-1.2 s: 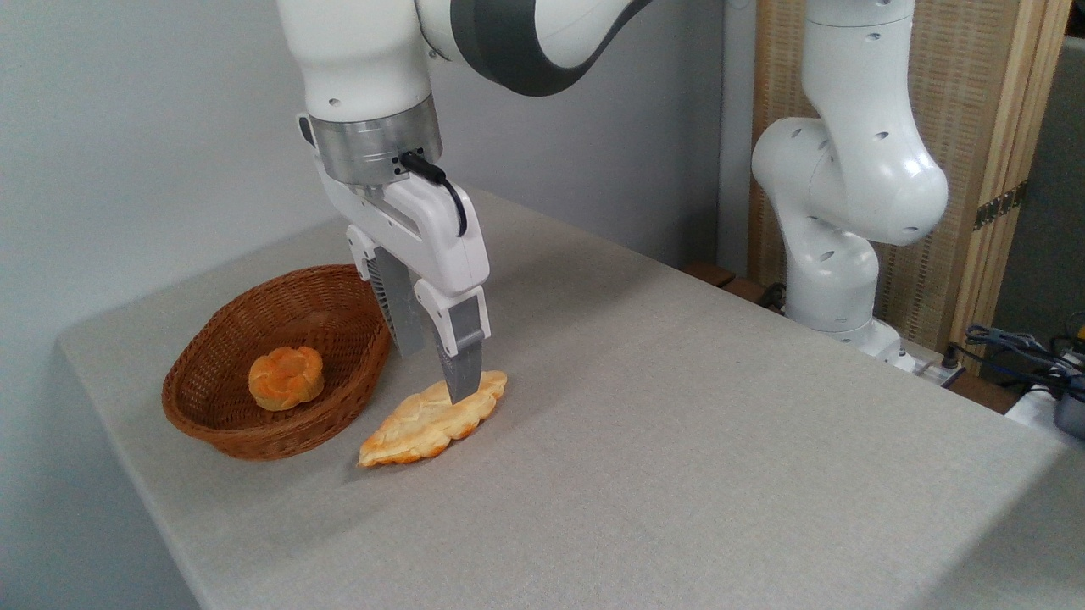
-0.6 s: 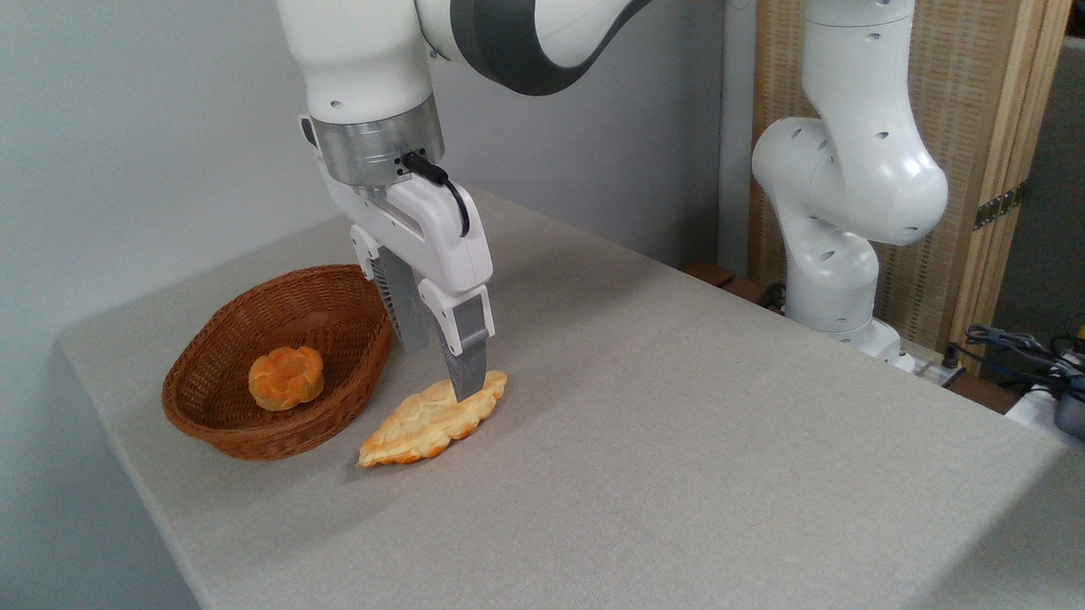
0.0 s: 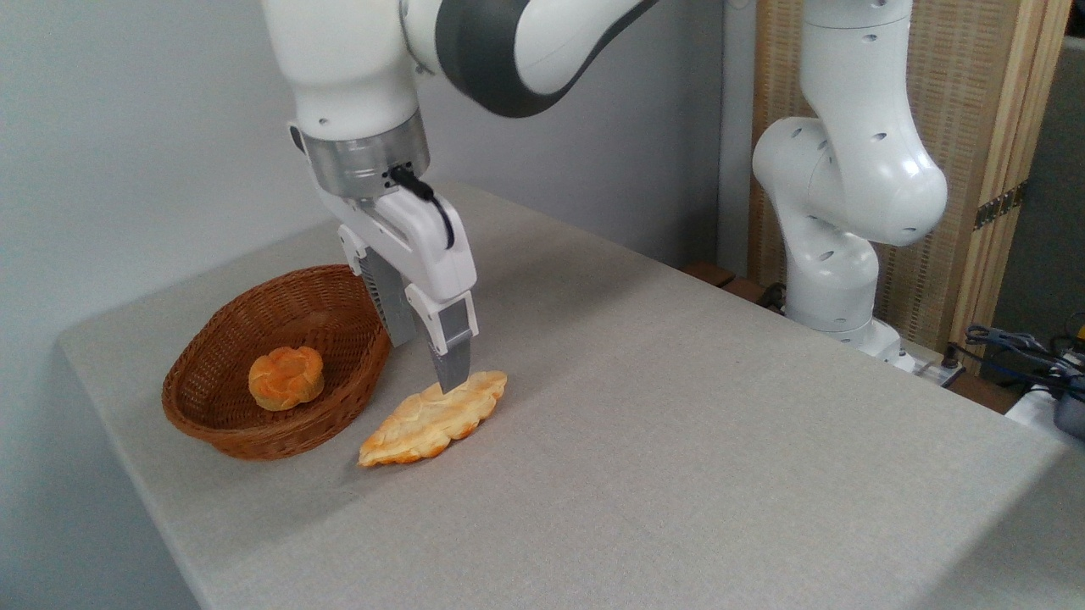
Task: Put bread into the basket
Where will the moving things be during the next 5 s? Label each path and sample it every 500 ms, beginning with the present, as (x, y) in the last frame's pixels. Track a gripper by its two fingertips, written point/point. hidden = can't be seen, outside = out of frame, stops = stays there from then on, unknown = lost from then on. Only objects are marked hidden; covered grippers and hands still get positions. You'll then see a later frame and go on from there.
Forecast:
long golden croissant: (432, 420) (435, 421) (437, 422) (437, 422) (435, 416) (395, 367) (336, 307) (314, 309) (323, 322) (333, 334) (341, 344)
robot gripper: (454, 388)/(404, 342) (456, 414)/(410, 369) (458, 446)/(417, 402) (454, 443)/(421, 408) (450, 433)/(419, 400) (410, 382)/(379, 351) (355, 321)/(321, 295) (341, 319)/(295, 302) (370, 339)/(318, 313) (398, 359)/(342, 325) (420, 374)/(361, 334)

